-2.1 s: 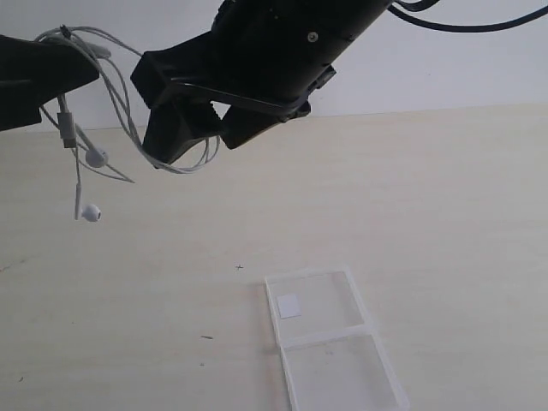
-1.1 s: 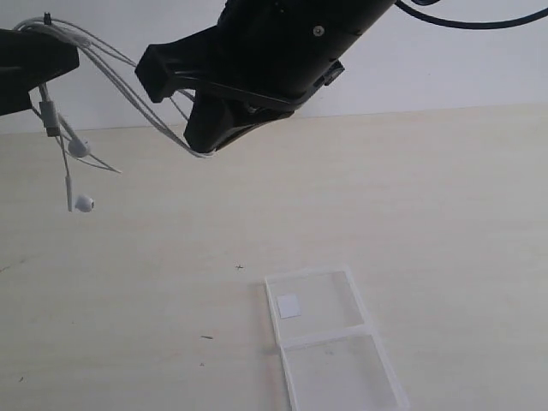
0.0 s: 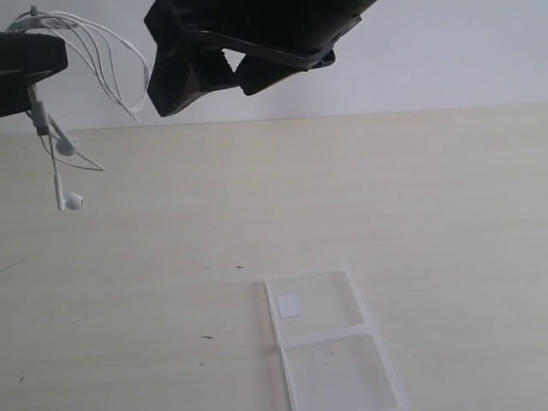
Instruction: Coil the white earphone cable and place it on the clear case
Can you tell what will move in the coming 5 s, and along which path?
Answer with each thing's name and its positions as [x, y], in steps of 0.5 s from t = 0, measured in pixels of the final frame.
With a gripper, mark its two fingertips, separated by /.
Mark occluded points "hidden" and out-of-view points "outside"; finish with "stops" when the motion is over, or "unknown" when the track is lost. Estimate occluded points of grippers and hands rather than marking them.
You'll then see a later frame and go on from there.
white earphone cable: [77, 92] [98, 142] [120, 193] [141, 248] [176, 261] [255, 255] [304, 210] [339, 238] [349, 246] [352, 276] [358, 310]
robot's left gripper: [62, 49]/[63, 49] [81, 72]/[82, 73] [106, 177]/[107, 178] [126, 211]/[127, 212] [168, 229]/[168, 229] [247, 226]/[247, 226] [291, 177]/[292, 177] [334, 220]/[335, 220] [335, 223]/[335, 223] [337, 245]/[338, 246] [359, 278]/[360, 278]
robot's right gripper: [156, 105]/[238, 87] [185, 80]/[263, 47] [244, 132]/[316, 88] [304, 134]/[382, 87] [332, 219]/[398, 176] [389, 156]/[417, 142] [495, 143]/[526, 134] [497, 145]/[528, 136] [495, 146]/[527, 138] [491, 147]/[522, 139] [490, 145]/[521, 137]

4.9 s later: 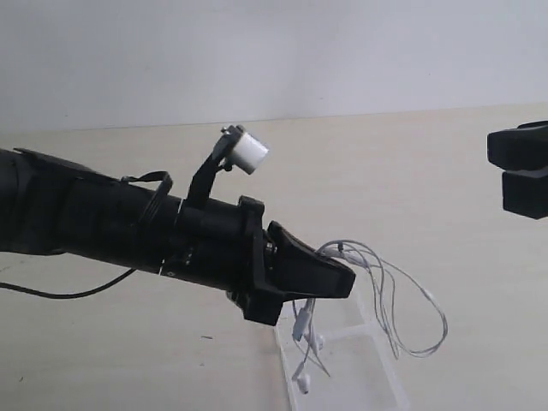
white earphone cable: [358, 307] [360, 324] [354, 340] [340, 349] [339, 347] [336, 346] [333, 345] [331, 345] [336, 349] [337, 350] [333, 343]
robot's left gripper: [350, 285]/[350, 285] [359, 303]/[359, 303] [354, 317]/[354, 317] [341, 329]/[342, 329] [333, 325]/[334, 326] [330, 329]/[331, 329] [323, 327]/[323, 327] [320, 330]/[321, 331] [330, 332]/[331, 332] [335, 331]/[335, 331] [326, 334]/[327, 335]

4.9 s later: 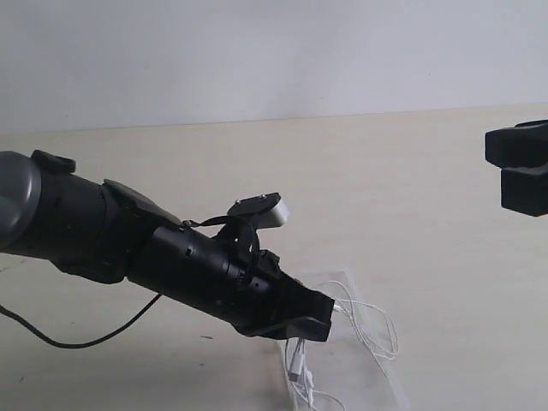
white earphone cable: [334, 348] [330, 323] [255, 324] [223, 312] [267, 327] [293, 342] [301, 354] [317, 358] [333, 362] [345, 365] [343, 369]
robot's left gripper: [329, 332]/[329, 333] [328, 314]/[329, 314] [255, 309]/[256, 310] [220, 299]/[220, 300] [269, 313]/[269, 314] [286, 323]/[286, 324] [297, 341]/[298, 342] [341, 346]/[342, 347] [373, 341]/[373, 342] [372, 355]/[372, 356] [360, 362]/[361, 363]
robot's right gripper: [487, 144]/[518, 137] [487, 144]/[518, 137] [487, 144]/[518, 137] [487, 144]/[518, 137] [488, 145]/[518, 137] outside outside outside outside outside outside

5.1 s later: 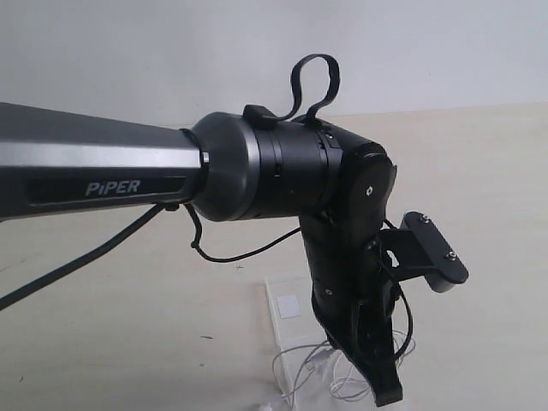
white earphone cable: [342, 370] [368, 347] [341, 353] [351, 361] [350, 374] [349, 377] [346, 376] stops
robot's left gripper: [361, 360]/[361, 361] [389, 327]/[390, 328] [346, 344]/[346, 345] [369, 356]/[369, 357] [350, 380]/[351, 381] [350, 380]/[350, 381] [335, 356]/[357, 402] [328, 342]/[350, 389] [327, 339]/[349, 387] [319, 337]/[347, 402] [318, 320]/[351, 392]

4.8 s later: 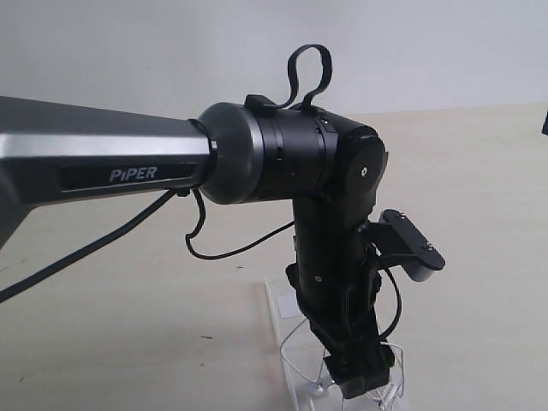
robot's left gripper: [323, 327]/[356, 397] [308, 310]/[340, 382] [299, 309]/[329, 381] [304, 295]/[335, 368] [300, 302]/[329, 377] [304, 303]/[323, 379] [335, 333]/outside [332, 328]/[361, 392] [334, 337]/[353, 378] [322, 320]/[352, 389] [321, 319]/[350, 388]
robot's right gripper: outside outside outside outside outside outside outside outside outside [518, 159]/outside [432, 331]/[452, 327]

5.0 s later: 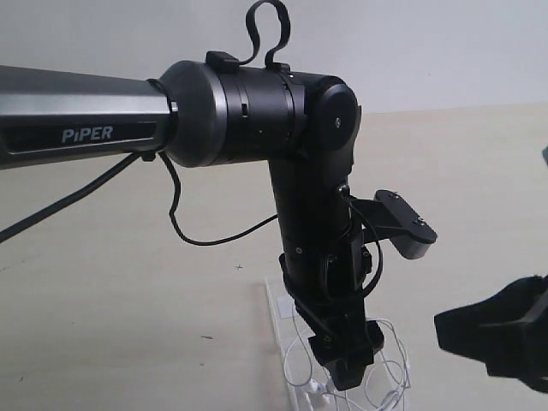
robot's left gripper: [321, 319]/[350, 388] [321, 319]/[349, 387] [321, 319]/[350, 388] [322, 320]/[352, 389] [323, 321]/[353, 389] [323, 321]/[353, 389] [323, 321]/[353, 389] [323, 321]/[353, 389] [318, 316]/[348, 382] [294, 253]/[351, 283] [267, 301]/[329, 336]
robot's right gripper: [432, 331]/[452, 327] [427, 328]/[436, 330] [411, 334]/[411, 334] [394, 320]/[394, 320] [391, 308]/[392, 308] [403, 342]/[403, 342] [403, 327]/[403, 327] [378, 317]/[378, 317] [371, 301]/[371, 301] [463, 222]/[463, 223] [486, 203]/[486, 203]

